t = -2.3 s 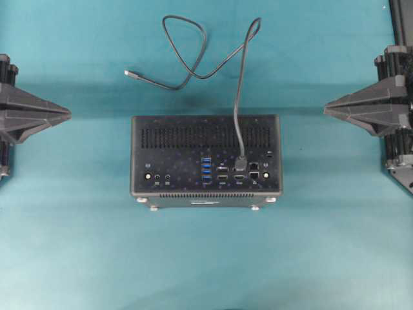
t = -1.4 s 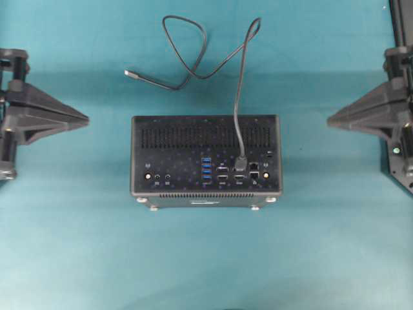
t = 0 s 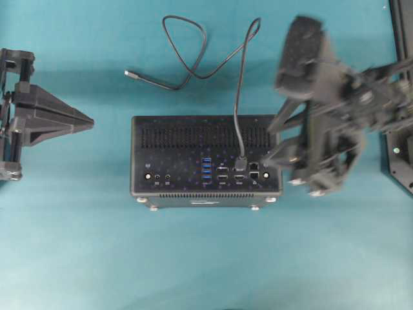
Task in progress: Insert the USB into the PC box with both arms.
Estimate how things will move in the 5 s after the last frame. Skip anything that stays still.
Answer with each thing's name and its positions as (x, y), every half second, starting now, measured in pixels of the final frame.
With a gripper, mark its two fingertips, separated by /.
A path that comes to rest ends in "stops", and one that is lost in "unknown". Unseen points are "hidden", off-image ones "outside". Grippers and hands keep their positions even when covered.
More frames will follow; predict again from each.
black USB cable: (208, 77) (208, 77) (208, 77) (208, 77) (208, 77) (208, 76) (206, 75) (202, 73) (197, 72) stops
robot's left gripper: (92, 121)/(92, 123) (87, 121)/(87, 124) (82, 120)/(82, 122) (82, 120)/(82, 122) (82, 120)/(82, 122) (82, 121)/(82, 123) (82, 121)/(82, 123) (79, 120)/(79, 122) (78, 119)/(78, 122) (78, 121)/(78, 123) (74, 120)/(74, 122)
robot's right gripper: (265, 166)/(273, 129) (246, 171)/(256, 135) (238, 174)/(248, 139) (240, 175)/(247, 140) (240, 173)/(245, 145) (241, 166)/(242, 158) (238, 164)/(239, 159) (226, 159)/(227, 154) (211, 154)/(211, 148) (206, 151)/(207, 146) (212, 149)/(212, 143)

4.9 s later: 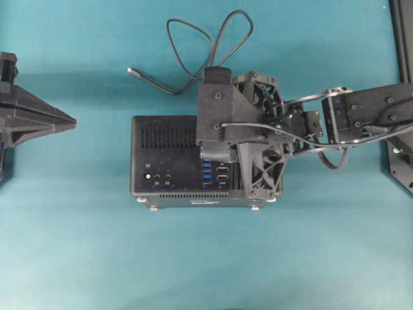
robot's right gripper: (211, 149)/(211, 144) (210, 151)/(210, 146) (212, 157)/(212, 152) (212, 163)/(212, 158) (211, 161)/(211, 155) (212, 158)/(212, 153) (211, 158)/(211, 153) (208, 156)/(209, 151) (213, 164)/(213, 158) (212, 162)/(212, 157) (210, 166)/(210, 161)

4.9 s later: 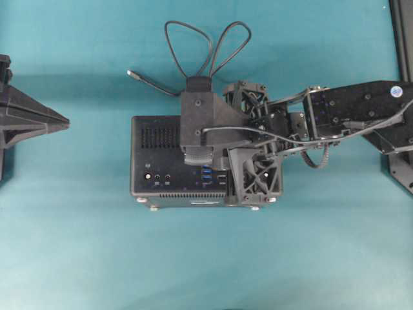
robot's right gripper: (211, 162)/(211, 157) (210, 164)/(210, 159) (210, 165)/(210, 160) (211, 166)/(211, 161) (213, 169)/(212, 153) (212, 174)/(212, 144) (208, 161)/(208, 144) (209, 163)/(209, 157) (207, 159)/(207, 154) (205, 168)/(205, 163) (207, 163)/(207, 158)

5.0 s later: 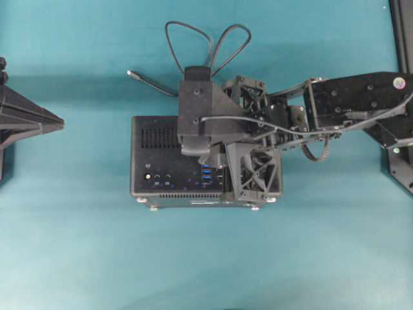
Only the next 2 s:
robot's right gripper: (207, 164)/(207, 158) (209, 169)/(209, 164) (210, 162)/(211, 157) (207, 172)/(208, 167) (207, 164)/(208, 158)

